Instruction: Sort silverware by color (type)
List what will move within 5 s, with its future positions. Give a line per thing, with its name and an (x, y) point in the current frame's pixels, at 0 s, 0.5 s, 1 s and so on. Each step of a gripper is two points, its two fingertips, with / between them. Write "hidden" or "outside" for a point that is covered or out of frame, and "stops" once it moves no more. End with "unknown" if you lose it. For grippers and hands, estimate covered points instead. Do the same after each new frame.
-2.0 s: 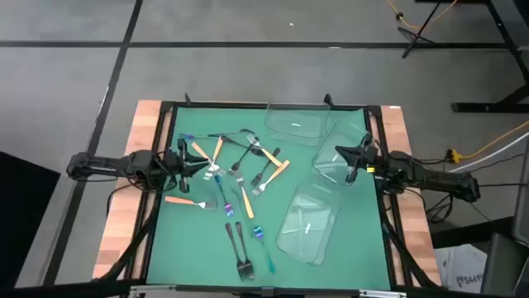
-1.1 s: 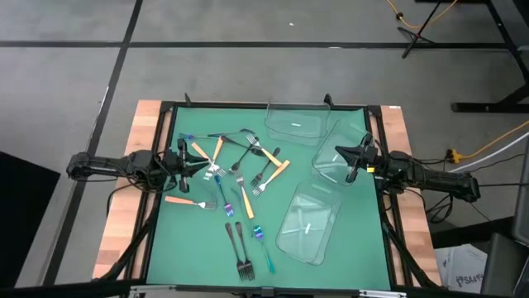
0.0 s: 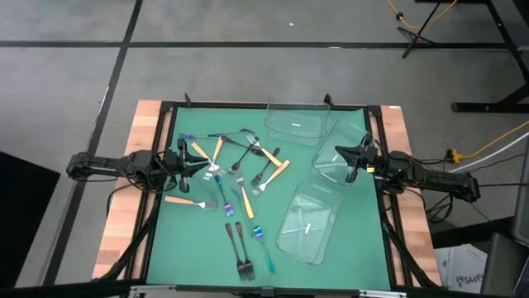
robot's right gripper: (336, 148)/(336, 147) (336, 147)/(338, 143) (338, 149)/(343, 137) (338, 138)/(343, 125) (292, 137)/(300, 123) (265, 153)/(270, 139) (264, 156)/(270, 144) (266, 161)/(272, 149) stops

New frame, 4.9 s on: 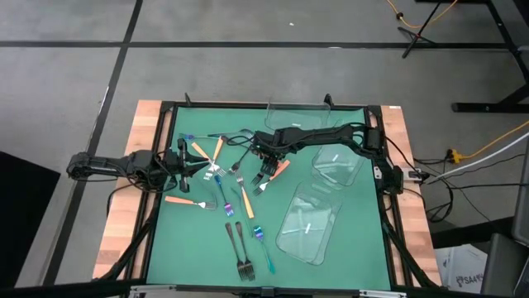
wooden-handled fork: (264, 151) (264, 151) (263, 152) (263, 151) (263, 146) (267, 135) (281, 126) (295, 116) (298, 119) stops
robot's right gripper: (269, 160)/(272, 152) (269, 160)/(272, 153) (269, 158)/(271, 154) (270, 157)/(271, 154) (271, 150)/(272, 148) (283, 134)/(284, 131) (301, 120)/(302, 117) (305, 119)/(306, 116) (302, 124)/(303, 121) stops

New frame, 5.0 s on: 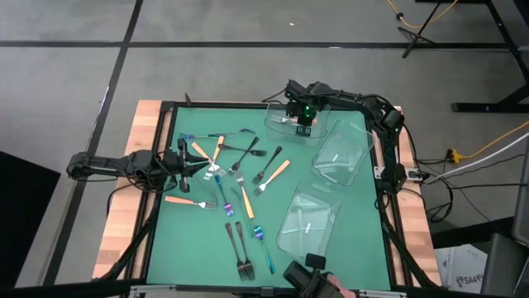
robot's left gripper: (209, 161)/(209, 164) (209, 161)/(209, 164) (205, 156)/(205, 159) (196, 148)/(196, 151) (205, 134)/(206, 137) (230, 114)/(235, 122) (251, 126)/(253, 131) (244, 143)/(245, 147) (241, 148)/(241, 152) stops
robot's right gripper: (303, 123)/(303, 121) (302, 125)/(304, 119) (304, 124)/(305, 119) (304, 118)/(306, 111) (314, 132)/(315, 124) (324, 146)/(324, 138) (330, 159)/(331, 152) (326, 160)/(327, 152) (326, 160)/(327, 152) (324, 159)/(325, 151) (321, 157)/(323, 150)

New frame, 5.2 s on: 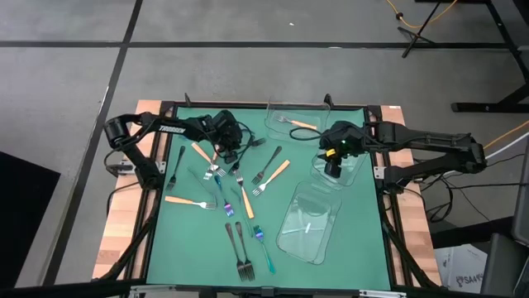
black fork: (243, 147) (253, 142) (265, 129) (271, 117) (273, 121) (274, 124) (273, 125) (274, 125) (299, 121) (333, 133) (346, 142)
robot's left gripper: (241, 148)/(241, 149) (248, 150)/(248, 151) (264, 131)/(264, 132) (269, 124)/(269, 124) (270, 130)/(271, 131) (271, 131)/(271, 132) (270, 131)/(271, 133) stops
robot's right gripper: (318, 156)/(320, 149) (309, 151)/(311, 144) (300, 137)/(303, 130) (274, 127)/(277, 121) (267, 122)/(271, 116) (267, 122)/(270, 117) (266, 124)/(266, 124) (267, 124)/(267, 124) (296, 119)/(296, 119) (333, 132)/(333, 132) (341, 138)/(341, 138)

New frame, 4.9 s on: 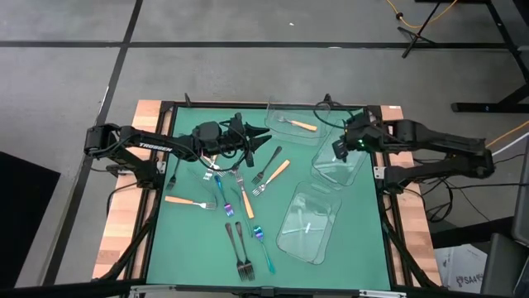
black fork: (347, 139) (343, 151) (344, 156) stops
robot's left gripper: (270, 131)/(272, 136) (270, 131)/(272, 136) (270, 131)/(272, 136) (270, 131)/(272, 137) (270, 132)/(272, 138) (270, 132)/(272, 138) (270, 132)/(272, 138) (270, 132)/(272, 138) (270, 132)/(272, 138) (270, 137)/(272, 142) (271, 144)/(272, 150)
robot's right gripper: (341, 137)/(341, 137) (340, 147)/(340, 147) (339, 151)/(339, 151) (342, 151)/(342, 151) (343, 149)/(343, 149) (343, 149)/(343, 149) (341, 149)/(344, 149) (340, 148)/(346, 148) (340, 143)/(346, 143) (328, 123)/(331, 122) (317, 120)/(319, 118)

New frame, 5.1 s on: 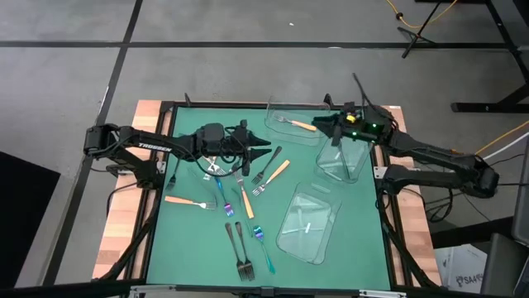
wooden-handled fork: (271, 178) (271, 178) (271, 178) (271, 178) (271, 178) (271, 178) (271, 178) (274, 173) (275, 172) (275, 167) (274, 161)
robot's left gripper: (271, 144)/(272, 150) (255, 145)/(255, 151) (233, 145)/(233, 152) stops
robot's right gripper: (311, 123)/(313, 120) (283, 141)/(284, 135) (269, 164)/(269, 157) (269, 172)/(268, 165) (273, 177)/(271, 170) (276, 178)/(273, 172) (275, 177)/(273, 172) (274, 175)/(274, 174) (279, 175)/(278, 175) (277, 168)/(277, 168) (280, 148)/(279, 147)

